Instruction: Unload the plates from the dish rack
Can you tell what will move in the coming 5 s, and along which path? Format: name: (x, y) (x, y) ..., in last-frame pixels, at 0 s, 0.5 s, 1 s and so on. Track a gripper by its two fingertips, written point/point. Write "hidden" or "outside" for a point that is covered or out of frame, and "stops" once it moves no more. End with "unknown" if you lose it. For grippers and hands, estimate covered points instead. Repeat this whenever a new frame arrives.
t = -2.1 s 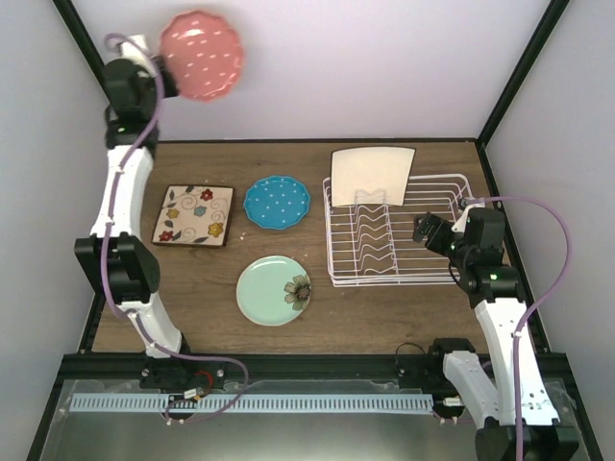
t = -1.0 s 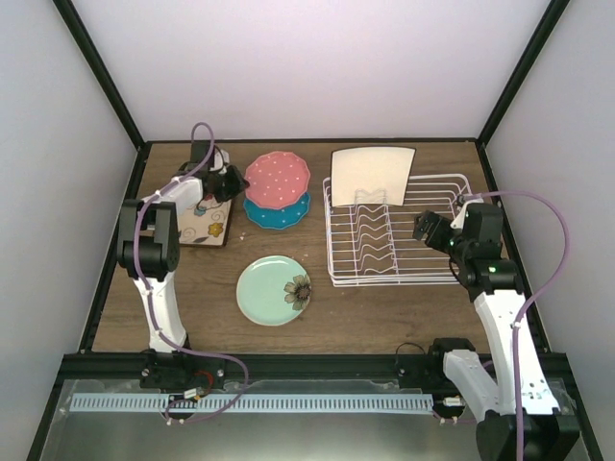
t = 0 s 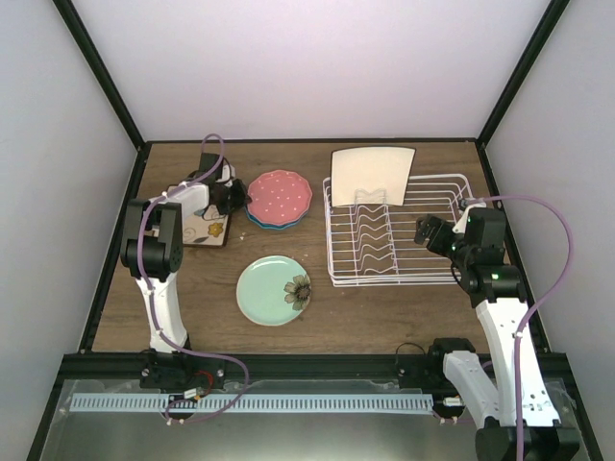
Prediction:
cream square plate: (371, 176) (371, 176) (371, 176) (371, 176) (371, 176) (371, 176) (371, 176) (371, 173) (373, 167) (374, 158) (306, 104)
robot's left gripper: (248, 201)/(250, 200) (246, 202)/(248, 201) (241, 203)/(255, 195) (214, 164)/(234, 153) (284, 124)/(293, 131) (319, 144)/(325, 160) (334, 141)/(340, 157) (342, 148)/(344, 153) (345, 144)/(345, 145) (344, 124)/(345, 125) (295, 70)/(296, 71)

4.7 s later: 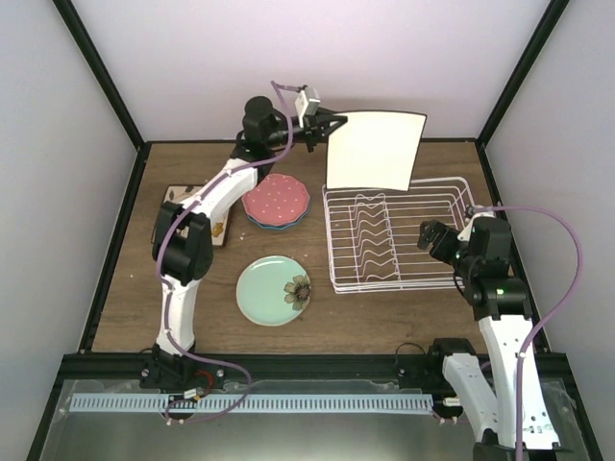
cream square plate: (375, 150) (249, 73) (188, 140) (194, 198) (191, 199) (192, 203) (194, 209) stops
robot's left gripper: (343, 113)/(343, 114) (214, 53)/(215, 53) (140, 149)/(140, 149) (154, 208)/(154, 207) (150, 211)/(150, 210) (152, 215)/(153, 213) (155, 224)/(156, 208) (158, 236)/(161, 211) (154, 233)/(160, 204) (154, 236)/(162, 207) (142, 259)/(155, 228)
robot's right gripper: (422, 224)/(455, 240) (416, 224)/(448, 238) (406, 220)/(437, 232) (405, 213)/(436, 224) (405, 212)/(436, 223) (404, 212)/(436, 223) (404, 212)/(436, 223) (405, 211)/(437, 222) (406, 213)/(438, 225) (407, 216)/(438, 229) (408, 217)/(439, 231)

